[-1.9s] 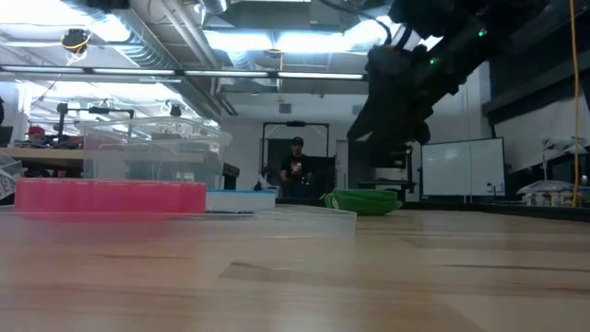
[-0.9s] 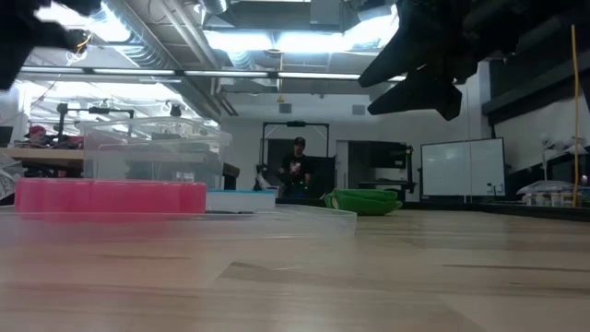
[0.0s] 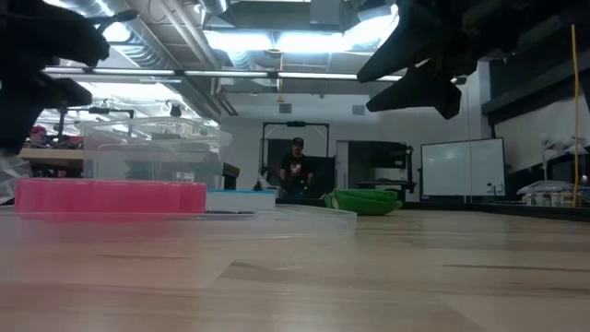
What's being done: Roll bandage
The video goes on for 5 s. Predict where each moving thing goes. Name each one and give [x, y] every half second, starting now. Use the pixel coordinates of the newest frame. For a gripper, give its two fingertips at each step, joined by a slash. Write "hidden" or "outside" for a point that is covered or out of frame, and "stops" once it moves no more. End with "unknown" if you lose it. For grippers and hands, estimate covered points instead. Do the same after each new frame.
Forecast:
clear plastic zip bag: [9, 178] [2, 177] [3, 170] [27, 135] [98, 112] [170, 88] [200, 75] [202, 66] [200, 61] [208, 60] [210, 52]
robot's left gripper: [9, 154]/outside outside outside [22, 88]/[22, 88] [127, 2]/[127, 2] outside outside outside outside outside outside
robot's right gripper: [358, 84]/[368, 111] [358, 84]/[368, 111] [358, 85]/[368, 111] [358, 85]/[368, 112] [358, 85]/[368, 112] [365, 90]/[365, 106] [352, 75]/[346, 69] [317, 100]/[308, 74] [287, 72]/[278, 42] [289, 61]/[274, 24] [277, 37]/outside

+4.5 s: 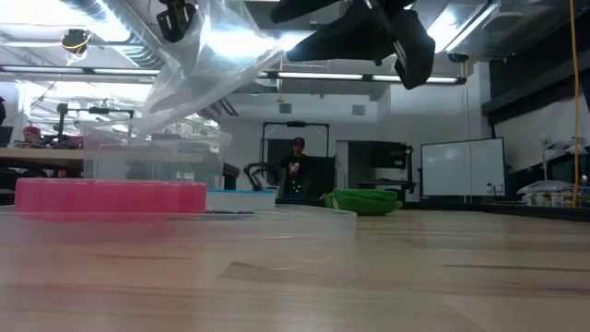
clear plastic zip bag: [208, 60] [210, 52] [201, 65] [213, 129] [235, 187] [235, 187] [233, 187] [228, 187] [223, 186] [219, 187] [215, 187]
pink plastic container: [111, 199] [111, 199] [111, 199] [111, 199] [111, 199] [111, 199] [107, 199] [98, 199] [91, 199] stops
clear plastic bin lid: [177, 223] [177, 223] [177, 223] [177, 223] [177, 223] [177, 223] [174, 223] [168, 223] [162, 223] [159, 223] [157, 223]
robot's left gripper: outside outside outside outside outside [191, 55]/[179, 38] [187, 89]/[173, 77] [192, 101]/[177, 91] [193, 101]/[177, 90] [185, 106]/[169, 96] [136, 147]/[115, 146]
robot's right gripper: [289, 61]/[274, 24] [277, 37]/outside [256, 51]/[244, 5] [249, 34]/[246, 20] [267, 53]/[265, 39] [283, 102]/[282, 88] [310, 152]/[302, 141] [315, 213]/[308, 193] [296, 214]/[293, 192] [286, 211]/[286, 191] [286, 212]/[287, 191]

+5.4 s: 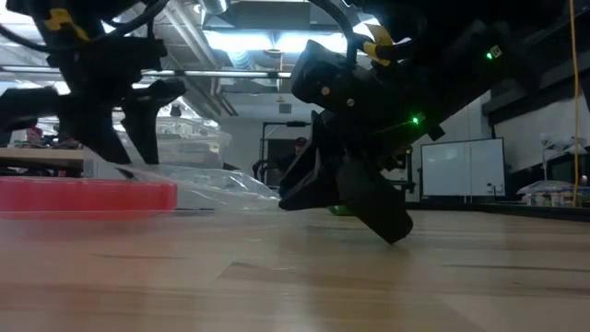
clear plastic zip bag: [212, 187] [208, 175] [204, 164] [199, 151] [191, 142] [186, 144] [190, 135] [195, 126] stops
robot's left gripper: [156, 168]/[136, 176] [167, 172]/[146, 181] [163, 171]/[162, 171] [164, 118]/[164, 118] [162, 96]/[162, 96] [158, 102]/[158, 102] [165, 90]/[165, 90] [169, 81]/[169, 81] [168, 80]/[168, 80] [170, 81]/[168, 78] [198, 29]/[186, 7]
robot's right gripper: [286, 212]/[287, 192] [283, 209]/[283, 189] [268, 192]/[270, 172] [282, 176]/[284, 156] [272, 173]/[276, 154] [268, 162]/[274, 146] [266, 177]/[273, 165] [267, 171]/[276, 160] [268, 172]/[269, 171] [269, 172]/[269, 172] [273, 176]/[273, 176]

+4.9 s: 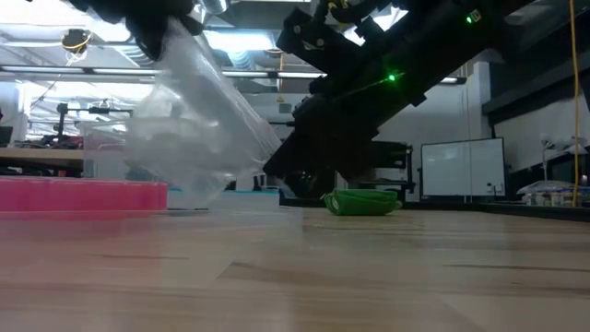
clear plastic zip bag: [195, 125] [203, 134] [182, 125] [184, 108] [187, 91] [196, 83] [201, 92] [186, 95] [177, 96] [175, 97] [172, 98]
robot's left gripper: [200, 29]/[190, 11] [189, 23]/[172, 1] [196, 26]/[173, 12] [209, 30]/[187, 21] outside [233, 10]/[217, 5] [236, 15]/[225, 12] [233, 15]/[225, 12] [229, 8]/[220, 5] [224, 5]/[223, 5] [206, 11]/[206, 11]
robot's right gripper: [270, 173]/[270, 173] [277, 180]/[277, 180] [262, 164]/[262, 164] [244, 165]/[244, 165] [247, 94]/[247, 94] [243, 53]/[243, 53] [241, 50]/[241, 50] [226, 37]/[226, 37] [232, 42]/[232, 43] stops

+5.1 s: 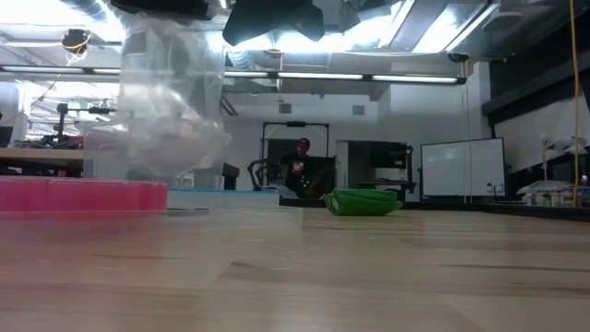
clear plastic zip bag: [171, 98] [182, 107] [187, 114] [208, 125] [212, 127] [208, 126] [191, 113] [186, 102] stops
robot's left gripper: [204, 11]/[204, 11] [195, 26]/[195, 25] [168, 40]/[168, 40] [147, 57]/[147, 57] [137, 74]/[137, 74] [145, 63]/[145, 63] [177, 31]/[171, 26] [201, 15]/[190, 8] [208, 27]/[201, 22] [199, 23]/[191, 17] [192, 36]/[183, 31]
robot's right gripper: [234, 44]/[234, 44] [245, 51]/[245, 51] [259, 60]/[259, 61] [275, 71]/[275, 71] [301, 83]/[301, 83] [297, 83]/[297, 83] [269, 71]/[269, 71] [263, 69]/[263, 69] stops

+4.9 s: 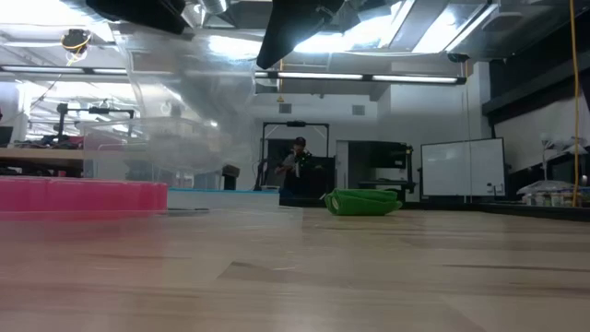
clear plastic zip bag: [188, 100] [188, 101] [188, 103] [188, 104] [188, 105] [188, 105] [193, 108] [199, 110] [203, 112] [202, 108] [201, 104]
robot's left gripper: [191, 36]/[182, 32] [199, 23]/[190, 18] [197, 31]/[189, 26] [197, 29]/[190, 24] [196, 29]/[188, 23] [193, 33]/[186, 28] [185, 53]/[177, 50] [189, 54]/[183, 51] [189, 54]/[183, 52] [191, 50]/[184, 50] [187, 50]/[178, 51]
robot's right gripper: [263, 69]/[263, 69] [263, 69]/[263, 69] [263, 70]/[263, 70] [263, 70]/[263, 70] [263, 70]/[263, 70] [262, 69]/[262, 69] [261, 69]/[261, 69] [257, 66]/[257, 66] [237, 49]/[237, 50] [223, 33]/[223, 33] [215, 21]/[215, 21]

